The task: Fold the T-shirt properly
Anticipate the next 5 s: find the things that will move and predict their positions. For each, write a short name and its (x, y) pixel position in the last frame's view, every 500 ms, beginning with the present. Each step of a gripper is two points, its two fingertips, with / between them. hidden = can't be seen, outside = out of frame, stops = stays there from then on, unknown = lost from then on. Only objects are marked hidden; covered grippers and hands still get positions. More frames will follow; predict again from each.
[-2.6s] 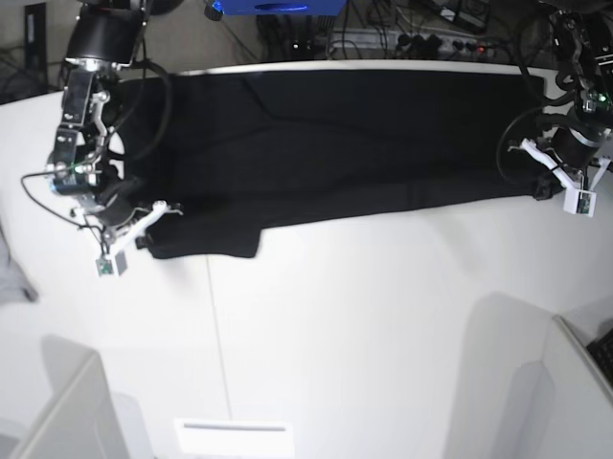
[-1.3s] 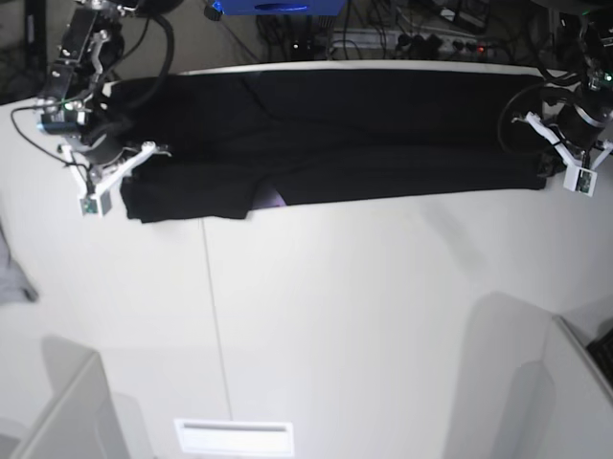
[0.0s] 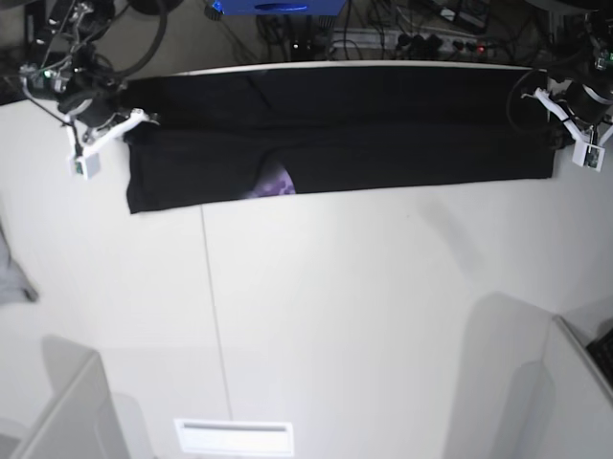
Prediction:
black T-shirt with sun print: (330, 133) (330, 133) (330, 133) (330, 133) (330, 133) (329, 135) (320, 155) (309, 180) (304, 192) (302, 196) (302, 196)
robot's left gripper: (550, 145)/(548, 145) (550, 145)/(548, 144) (570, 143)/(524, 130) (534, 152)/(534, 152) (534, 142)/(534, 142) (527, 143)/(527, 142) (505, 138)/(504, 138) (485, 189)/(485, 189) (494, 219)/(494, 219) (533, 207)/(533, 207) (546, 184)/(504, 196)
robot's right gripper: (139, 145)/(139, 145) (141, 140)/(141, 140) (130, 149)/(112, 143) (154, 206)/(154, 206) (135, 208)/(135, 207) (149, 188)/(149, 188) (145, 180)/(145, 180) (133, 209)/(133, 209) (120, 225)/(120, 225) (158, 229)/(158, 229) (161, 220)/(161, 220)

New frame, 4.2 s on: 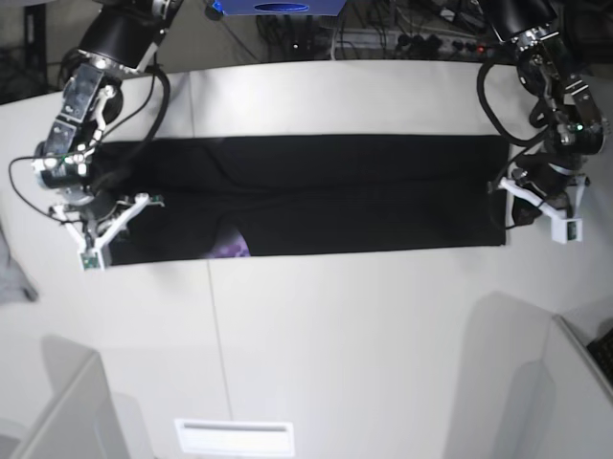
black T-shirt with sun print: (302, 196) (302, 196) (302, 196) (302, 196) (302, 196) (323, 197) (309, 197) (287, 197) (268, 197) stops
robot's left gripper: (513, 223)/(513, 223) (542, 200)/(523, 203) (528, 190)/(486, 198) (516, 185)/(475, 193) (483, 189)/(478, 189) (515, 201)/(512, 201) (459, 202)/(456, 201) (382, 201)/(379, 200) (346, 198)/(343, 197) (334, 196)/(331, 195) (327, 201)/(324, 200)
robot's right gripper: (126, 242)/(126, 242) (159, 225)/(159, 226) (162, 219)/(162, 219) (162, 218)/(162, 218) (162, 218)/(162, 218) (163, 214)/(163, 214) (176, 214)/(175, 215) stops

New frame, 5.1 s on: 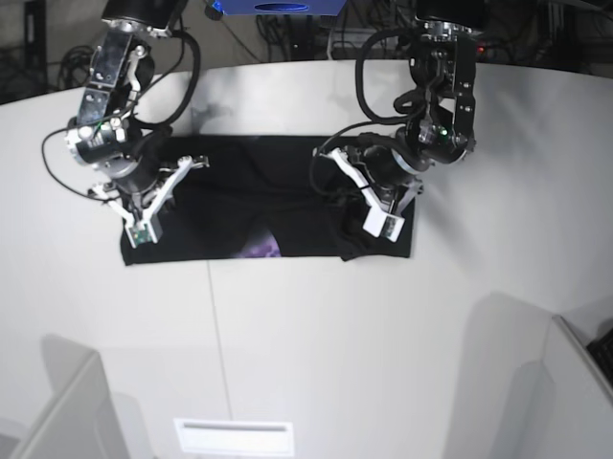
black T-shirt with sun print: (267, 197) (267, 197) (267, 197) (267, 197) (267, 197) (267, 197) (267, 197) (273, 200) (270, 197) (285, 198) (311, 199)
robot's left gripper: (327, 200)/(324, 199) (327, 200)/(324, 199) (336, 203)/(314, 196) (302, 203)/(268, 187) (429, 213)/(428, 213) (504, 191)/(504, 191) (502, 187)/(501, 187) (494, 184)/(493, 184) (437, 185)/(436, 185) (410, 186)/(409, 186) (410, 185)/(410, 185)
robot's right gripper: (173, 214)/(172, 214) (173, 214)/(173, 214) (173, 214)/(173, 214) (174, 213)/(173, 213) (138, 221)/(114, 220) (140, 219)/(115, 210) (148, 215)/(124, 205) (171, 218)/(157, 213) (165, 214)/(162, 213) (182, 234)/(178, 233) (249, 232)/(245, 232)

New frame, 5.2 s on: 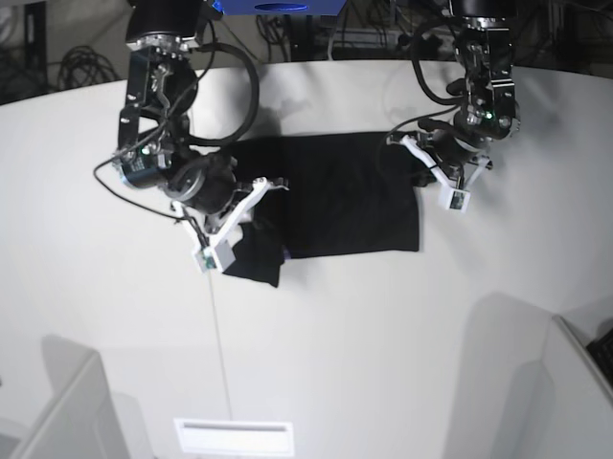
black T-shirt with sun print: (319, 200) (328, 201) (337, 202) (346, 204) (348, 201) stops
robot's left gripper: (410, 182)/(409, 182) (410, 181)/(410, 181) (410, 177)/(409, 177) (411, 171)/(411, 171) (419, 165)/(419, 165) (419, 161)/(419, 161) (462, 154)/(462, 154) (473, 153)/(472, 153) (504, 154)/(504, 153) (537, 148)/(536, 148) (536, 148)/(535, 148)
robot's right gripper: (269, 230)/(265, 230) (295, 232)/(291, 233) (330, 233)/(326, 233) (354, 242)/(349, 242) (355, 237)/(351, 237) (370, 231)/(366, 231) (374, 221)/(370, 221) (404, 209)/(372, 215) (443, 193)/(412, 208) (362, 239)/(362, 239) (346, 205)/(346, 205)

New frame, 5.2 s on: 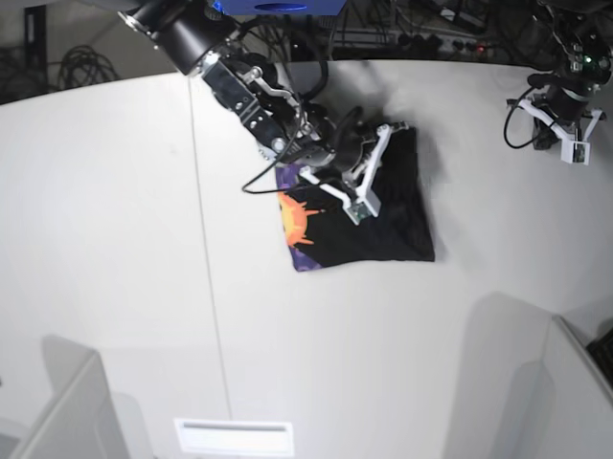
black T-shirt with sun print: (352, 199) (355, 196) (355, 196) (356, 195) (358, 193) (363, 189) (367, 184) (360, 180) (335, 175) (316, 171) (314, 173)
robot's left gripper: (534, 148)/(534, 148) (528, 155)/(527, 155) (487, 192)/(438, 185) (428, 208)/(384, 213) (390, 196)/(382, 197) (407, 196)/(400, 195) (398, 201)/(391, 196) (376, 213)/(372, 205) (337, 212)/(337, 203) (307, 203)/(308, 194) (309, 203)/(310, 194)
robot's right gripper: (383, 175)/(383, 175) (381, 186)/(381, 186) (284, 206)/(283, 206) (228, 213)/(228, 213) (197, 215)/(197, 215) (187, 207)/(187, 207) (192, 192)/(192, 192) (155, 180)/(154, 180) (146, 178)/(145, 178) (147, 172)/(146, 172) (148, 174)/(148, 174)

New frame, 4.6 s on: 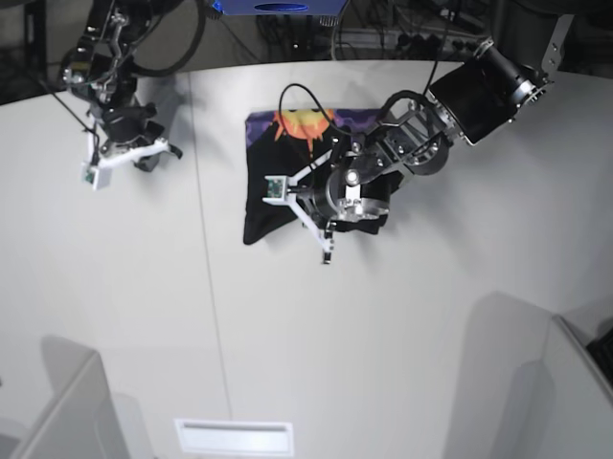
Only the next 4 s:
black T-shirt with sun print: (316, 171) (314, 174) (314, 184) stops
robot's left gripper: (307, 202)/(308, 193) (308, 204)/(309, 195) (301, 242)/(306, 195) (322, 296)/(307, 251) (367, 265)/(366, 265) (414, 195)/(414, 195) (454, 121)/(454, 121) (448, 18)/(448, 17) outside
robot's right gripper: (146, 172)/(146, 172) (148, 174)/(148, 174) (154, 174)/(154, 174) (141, 168)/(141, 168) (128, 164)/(128, 164) (149, 125)/(148, 125) (145, 55)/(144, 55) outside outside

